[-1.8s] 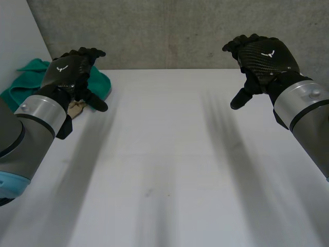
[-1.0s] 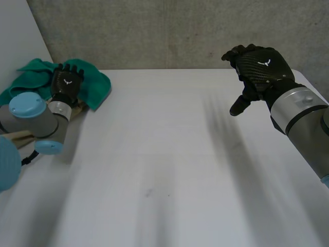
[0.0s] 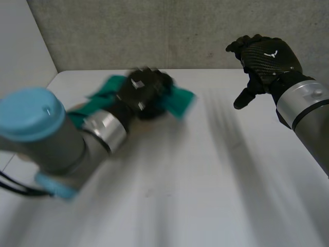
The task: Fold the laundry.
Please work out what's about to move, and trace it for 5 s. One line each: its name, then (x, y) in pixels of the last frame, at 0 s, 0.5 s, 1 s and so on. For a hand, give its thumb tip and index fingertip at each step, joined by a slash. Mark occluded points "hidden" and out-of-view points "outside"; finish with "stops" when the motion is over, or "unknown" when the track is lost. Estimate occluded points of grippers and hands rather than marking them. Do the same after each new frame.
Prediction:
green towel: (123, 102) (155, 131) (167, 143) (165, 132) (233, 125) (254, 139) (256, 145) stops
khaki shorts: (98, 125) (117, 136) (125, 140) (125, 140) (125, 140) (125, 140) (124, 137) (97, 128) (64, 119) (49, 116) (41, 115)
left black-gloved robot hand: (158, 108)/(170, 83) (115, 131)/(125, 89) (90, 148)/(99, 104) (75, 140)/(83, 95) (109, 148)/(125, 101) (140, 174)/(160, 134) (144, 168)/(160, 142) (127, 149)/(141, 120) (106, 130)/(119, 92) (71, 114)/(79, 86) (52, 105)/(55, 82)
right black-gloved robot hand: (236, 106)/(227, 49) (220, 137)/(203, 90) (176, 149)/(156, 108) (156, 107)/(142, 84) (242, 69)/(233, 50) (271, 93)/(260, 75) (272, 105)/(263, 89) (273, 107)/(264, 90) (274, 107)/(264, 90) (272, 109)/(262, 92) (270, 108)/(260, 92)

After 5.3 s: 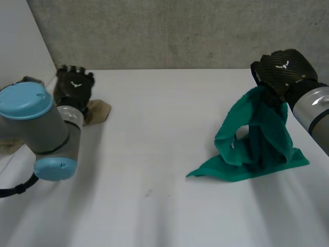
green towel: (254, 143) (236, 148) (217, 139) (175, 138) (167, 103) (165, 81) (177, 148) (177, 148) (176, 147) (177, 144) (177, 143)
left black-gloved robot hand: (86, 114)/(91, 75) (191, 154)/(197, 103) (141, 109)/(141, 91) (107, 96)/(109, 76) (92, 72)/(93, 52) (81, 72)/(84, 46) (94, 146)/(104, 98) (93, 155)/(103, 124) (92, 157)/(100, 142) (86, 139)/(91, 127) (85, 139)/(90, 127)
right black-gloved robot hand: (269, 102)/(258, 84) (233, 115)/(220, 97) (250, 125)/(233, 69) (250, 158)/(235, 125) (250, 105)/(241, 88) (260, 72)/(250, 46) (252, 136)/(239, 96) (265, 170)/(246, 130) (274, 194)/(252, 156) (272, 185)/(252, 151) (271, 168)/(255, 144)

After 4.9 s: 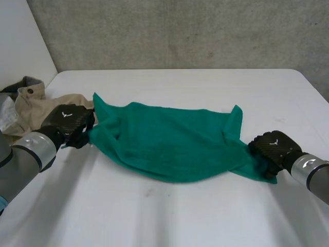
green towel: (177, 143) (176, 140) (175, 142) (175, 144) (174, 136) (177, 136) (184, 41) (178, 107) (185, 158) (191, 161) (198, 151)
left black-gloved robot hand: (86, 139)/(91, 127) (80, 136)/(84, 124) (80, 135)/(83, 122) (81, 134)/(83, 121) (72, 125)/(74, 111) (54, 122)/(56, 107) (51, 5)/(58, 0) (86, 117)/(91, 103) (74, 193)/(84, 175) (86, 176)/(97, 150) (105, 135)/(116, 100)
right black-gloved robot hand: (268, 175)/(251, 150) (284, 140)/(271, 121) (280, 148)/(267, 129) (270, 167)/(258, 146) (280, 144)/(269, 127) (300, 116)/(288, 101) outside (272, 113)/(264, 101) (309, 174)/(294, 160) (306, 165)/(292, 142) (294, 139)/(281, 104)

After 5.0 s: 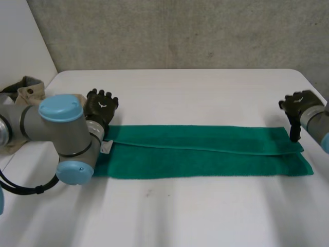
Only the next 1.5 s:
left black-gloved robot hand: (105, 135)/(116, 100) (100, 144)/(113, 107) (101, 134)/(113, 99) (102, 118)/(112, 81)
right black-gloved robot hand: (294, 139)/(281, 104) (286, 151)/(268, 115) (289, 141)/(276, 105) (295, 117)/(290, 79)

